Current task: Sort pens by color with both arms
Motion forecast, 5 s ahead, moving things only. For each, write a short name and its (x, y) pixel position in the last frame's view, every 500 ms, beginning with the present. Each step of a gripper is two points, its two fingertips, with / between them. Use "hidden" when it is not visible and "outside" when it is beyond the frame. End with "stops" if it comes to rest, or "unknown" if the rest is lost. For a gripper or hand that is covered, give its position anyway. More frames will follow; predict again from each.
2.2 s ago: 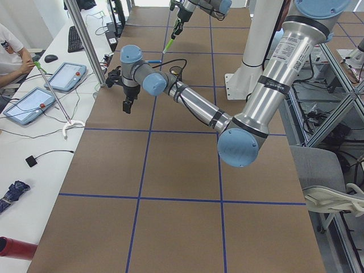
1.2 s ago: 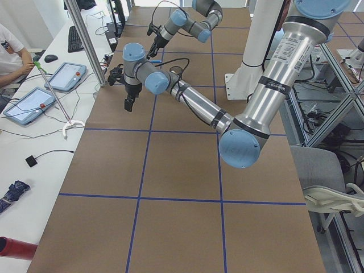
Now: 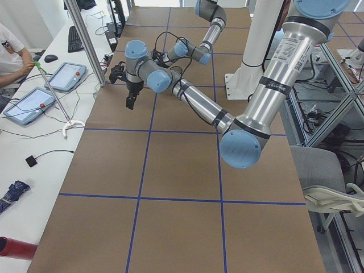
robot's left gripper: (131, 108)/(137, 95) (132, 108)/(137, 95) (138, 107)/(142, 93) (153, 93)/(155, 80) (167, 79)/(165, 67) (174, 74)/(170, 64) (173, 74)/(170, 65) (173, 75)/(171, 67) (175, 74)/(172, 68) stops
robot's right gripper: (148, 77)/(149, 76) (148, 78)/(149, 75) (148, 76)/(149, 68) (151, 55)/(152, 48) (156, 37)/(157, 31) (162, 29)/(162, 24) (164, 28)/(164, 22) stops

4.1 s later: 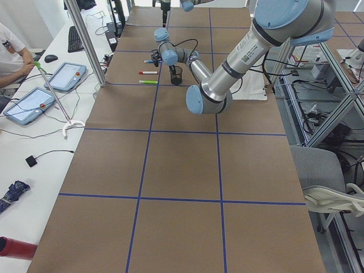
yellow pen: hidden hidden hidden (176, 76) (176, 69) (165, 68) (152, 67) (139, 67) (135, 79) (137, 86) (140, 92)
robot's left gripper: (175, 74)/(173, 69) (175, 74)/(173, 69) (174, 74)/(173, 71) (173, 73)/(172, 71) (172, 65)/(171, 63) (166, 58)/(166, 56) (148, 57)/(148, 54) (138, 64)/(138, 62) (138, 78)/(138, 76) (138, 84)/(138, 82) (140, 86)/(140, 84)

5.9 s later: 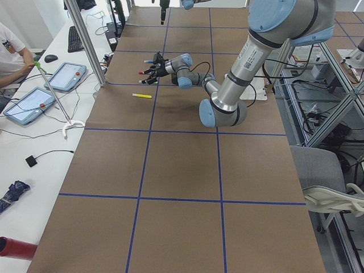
robot's left gripper: (139, 79)/(142, 71) (123, 97)/(129, 90) (118, 135)/(126, 122) (124, 168)/(133, 152) (131, 176)/(137, 157) (139, 183)/(144, 164) stops
robot's right gripper: (162, 24)/(162, 18) (161, 22)/(161, 17) (159, 18)/(159, 13) (164, 13)/(165, 8) (169, 10)/(170, 5) stops

